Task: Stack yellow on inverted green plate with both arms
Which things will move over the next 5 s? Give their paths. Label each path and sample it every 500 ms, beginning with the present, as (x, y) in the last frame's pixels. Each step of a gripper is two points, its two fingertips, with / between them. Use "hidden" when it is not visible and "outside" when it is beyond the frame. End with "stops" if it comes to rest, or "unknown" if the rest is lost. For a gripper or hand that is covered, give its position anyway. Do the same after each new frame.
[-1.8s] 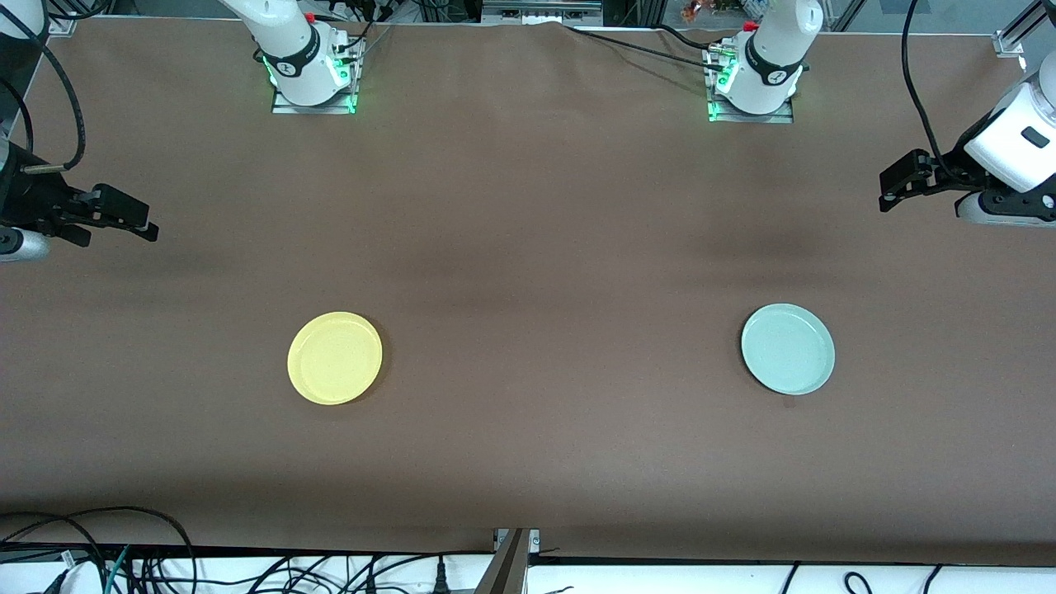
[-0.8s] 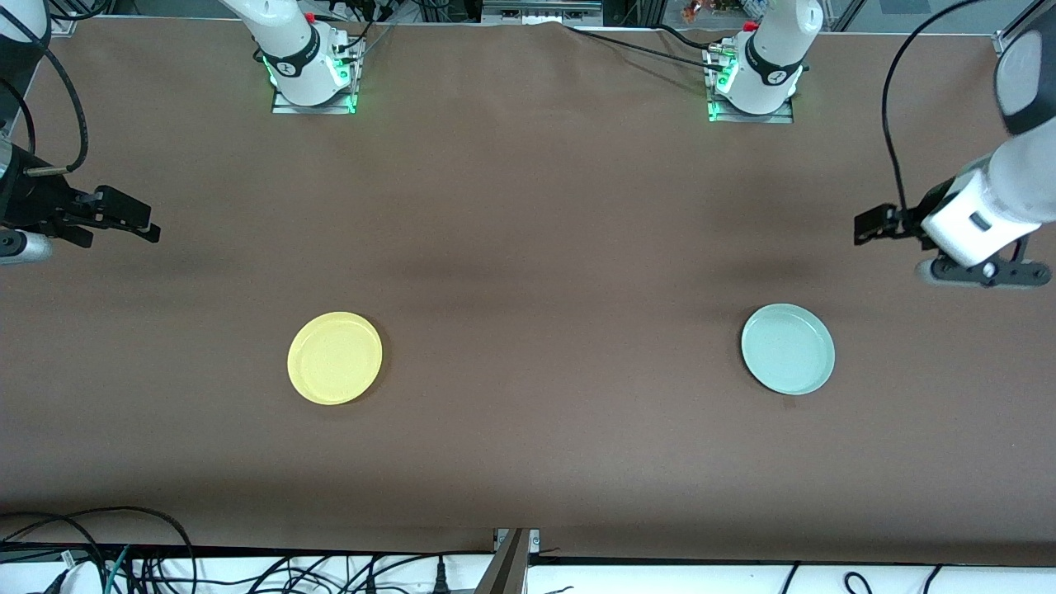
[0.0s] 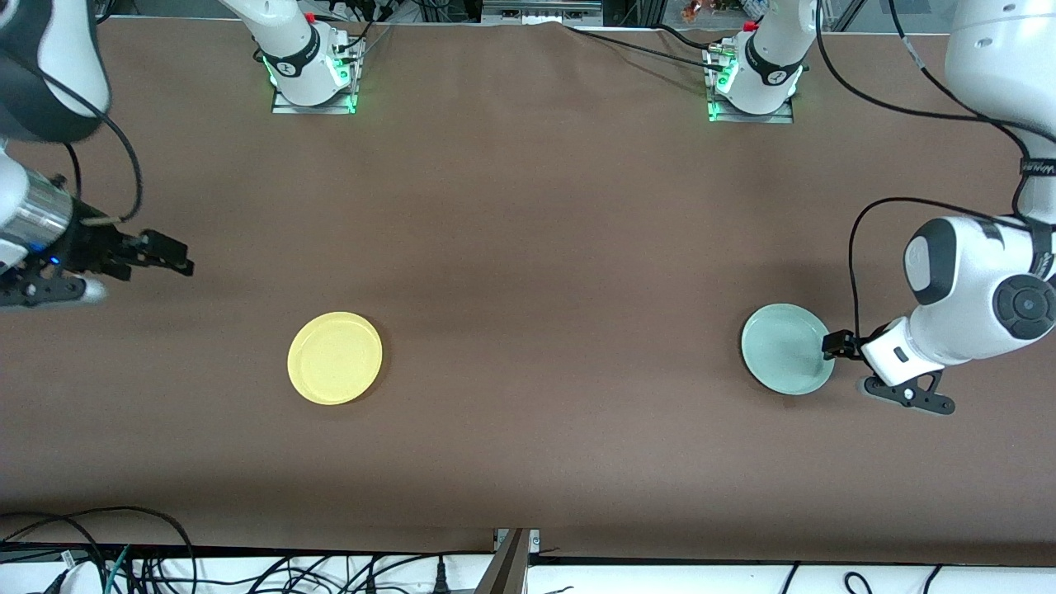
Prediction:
yellow plate: (335, 358) (335, 358) (335, 358) (331, 358) (326, 368) (321, 382) (317, 384) (312, 384) stops
pale green plate: (787, 348) (792, 347) (796, 345) (791, 346) (784, 351) (778, 358) (737, 332) (691, 302) (658, 284) (634, 281) (608, 285)
robot's left gripper: (827, 355)/(877, 368) (802, 359)/(846, 373) (802, 367)/(829, 378) (805, 370)/(829, 381) (817, 376)/(820, 378) (823, 383)/(824, 384) (813, 374)/(814, 375) (690, 298)/(691, 298) (668, 276)/(668, 276) (641, 279)/(641, 279) (582, 268)/(591, 269)
robot's right gripper: (132, 277)/(189, 273) (225, 352)/(273, 349) (266, 365)/(297, 363) (281, 363)/(293, 362) (287, 363)/(288, 363) (271, 382)/(272, 382) (266, 382)/(267, 382) (261, 383)/(262, 383) stops

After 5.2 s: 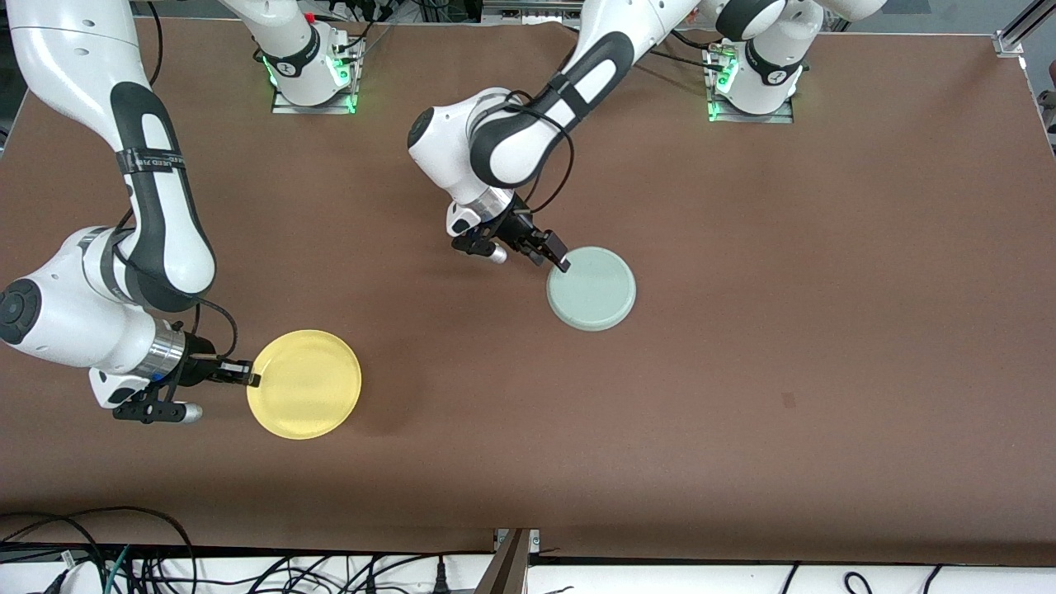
yellow plate: (304, 384) (306, 384) (370, 380) (521, 349) (589, 307) (609, 280) stops
robot's left gripper: (542, 262)/(567, 268) (558, 297)/(607, 300) (743, 342)/(802, 337) (847, 272)/(913, 275) (877, 233)/(947, 233) (888, 219)/(956, 217) stops
robot's right gripper: (253, 382)/(255, 382) (254, 382)/(256, 382) (316, 375)/(317, 375) (481, 338)/(482, 338) (545, 299)/(547, 299) (566, 270)/(568, 270) (560, 271)/(562, 272) (553, 278)/(564, 280) (486, 296)/(526, 308) (358, 265)/(409, 279) (220, 200)/(280, 209)

